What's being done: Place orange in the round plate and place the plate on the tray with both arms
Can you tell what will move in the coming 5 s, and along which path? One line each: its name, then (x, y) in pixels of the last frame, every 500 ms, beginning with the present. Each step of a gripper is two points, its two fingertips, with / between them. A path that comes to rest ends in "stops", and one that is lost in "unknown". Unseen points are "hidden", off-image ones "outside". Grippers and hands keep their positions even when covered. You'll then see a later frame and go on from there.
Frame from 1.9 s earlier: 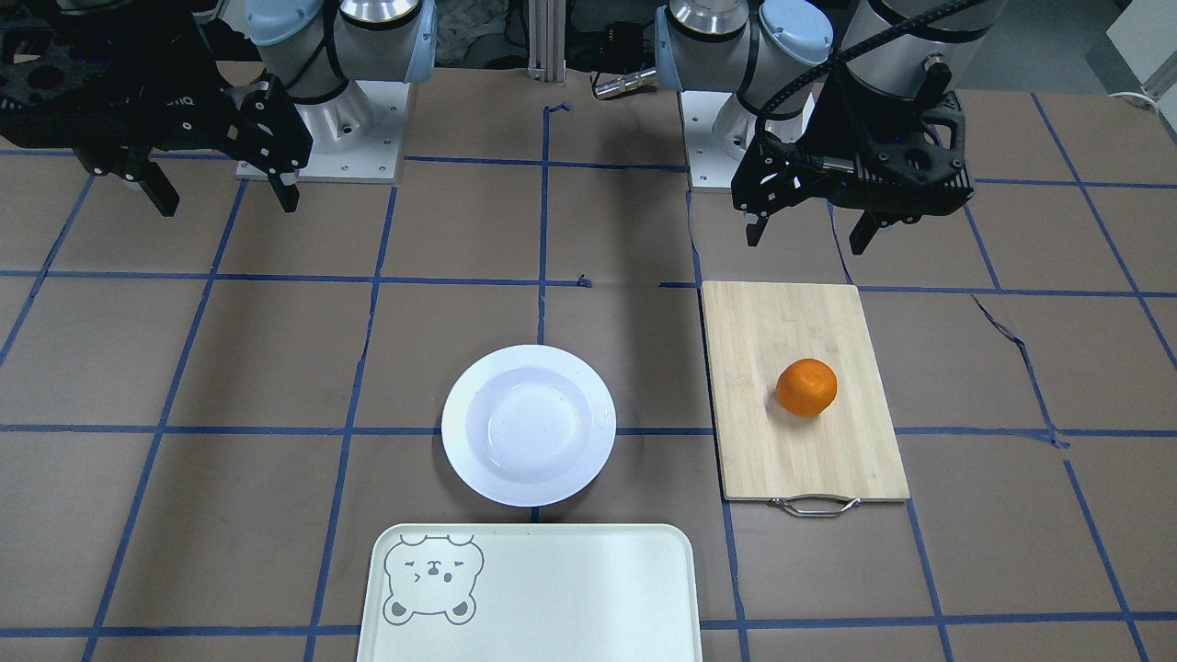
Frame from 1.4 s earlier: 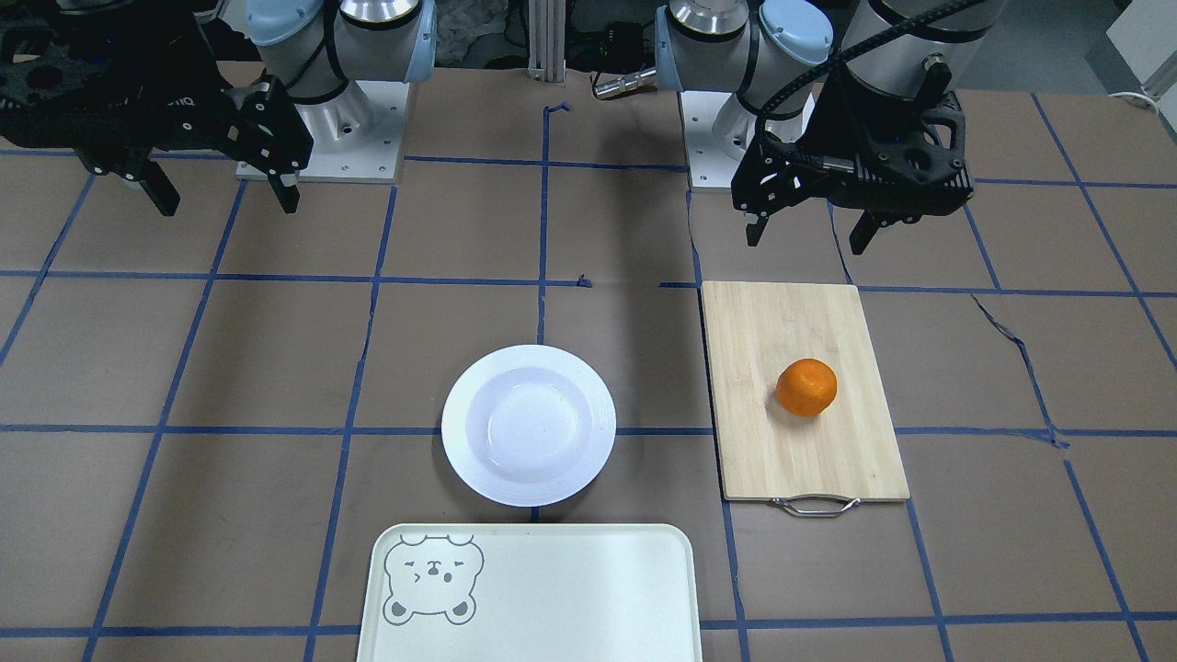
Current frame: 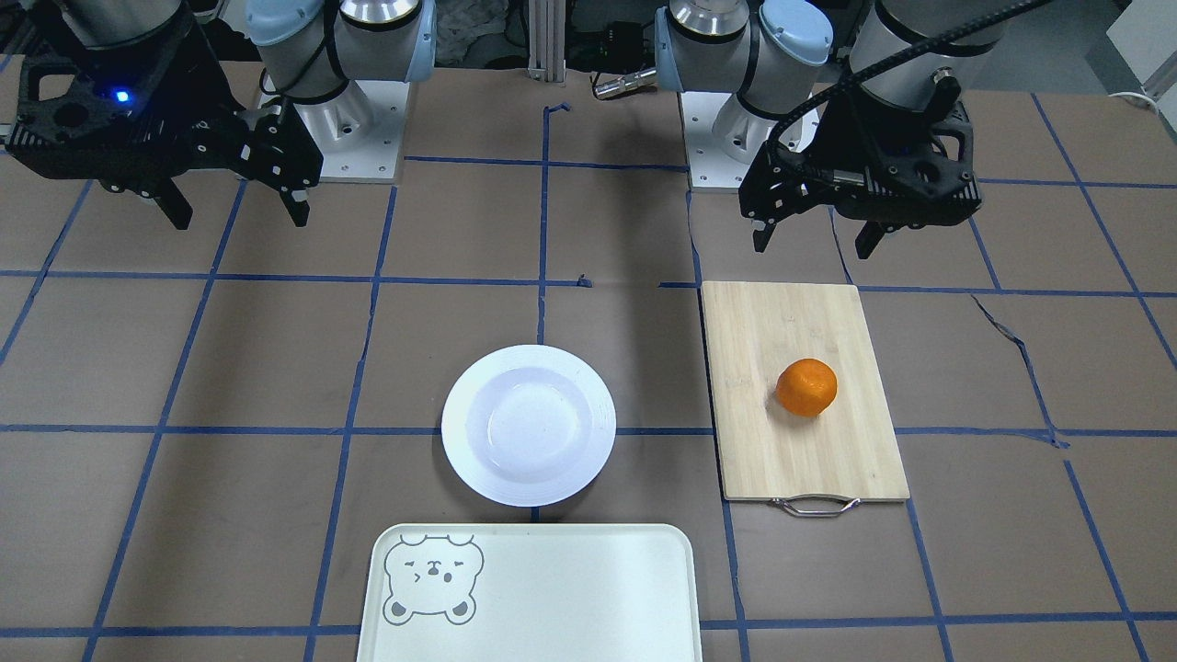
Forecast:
orange: (806, 388) (806, 388) (806, 388) (806, 390) (807, 393) (731, 397) (618, 402) (540, 407) (524, 412) stops
robot's left gripper: (854, 253)/(762, 248) (855, 310)/(775, 311) (847, 362)/(780, 368) (842, 374)/(778, 378) (834, 380)/(781, 382) (802, 395)/(753, 397) (661, 397)/(610, 402) (560, 396)/(509, 402) (564, 394)/(501, 402) (607, 373)/(538, 385) (673, 279)/(590, 286)

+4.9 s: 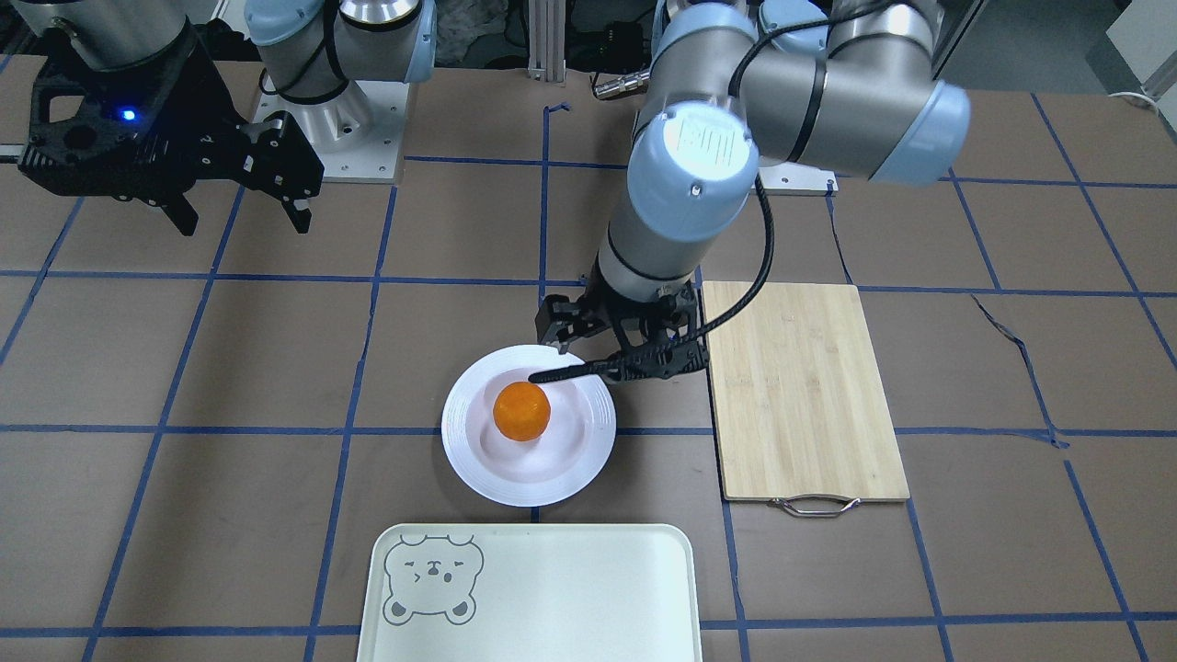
orange: (520, 410) (520, 410) (520, 410) (520, 410) (520, 410) (520, 410) (520, 410) (520, 410) (529, 413) (546, 416) (577, 400)
white round plate: (528, 425) (528, 425) (528, 425) (528, 425) (528, 425) (528, 425) (528, 425) (528, 425) (534, 426) (547, 428) (551, 425)
robot's left gripper: (662, 300)/(581, 308) (736, 239)/(647, 241) (797, 229)/(708, 229) (802, 237)/(714, 237) stops
robot's right gripper: (300, 227)/(197, 230) (352, 271)/(258, 287) (446, 351)/(382, 375) (464, 370)/(421, 396) (468, 376)/(434, 406) (477, 372)/(447, 402) (481, 371)/(452, 400) (501, 364)/(473, 393) (521, 355)/(494, 383) (523, 361)/(510, 375) (517, 368)/(515, 369)

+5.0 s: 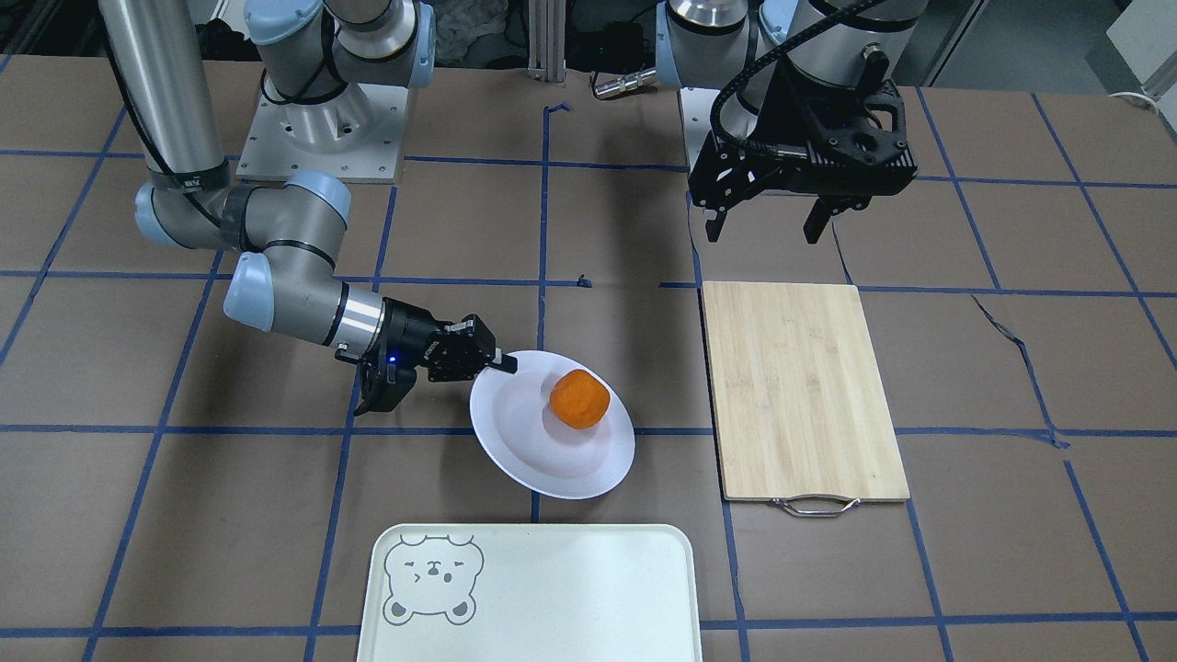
orange: (579, 399) (570, 426) (551, 481) (516, 601) (543, 616) (569, 632) (570, 640) (566, 645) (555, 641) stops
white round plate: (552, 425) (533, 445) (510, 487) (485, 577) (512, 593) (539, 608) (542, 614) stops
robot's right gripper: (516, 367)/(515, 369) (516, 359)/(515, 360) (485, 403)/(484, 403) (464, 502)/(463, 503) (501, 543)/(500, 543) (511, 549)/(510, 549) (513, 547)/(505, 548) (473, 561)/(455, 564) (365, 530)/(327, 523) (326, 392)/(264, 383) (290, 267)/(208, 254)

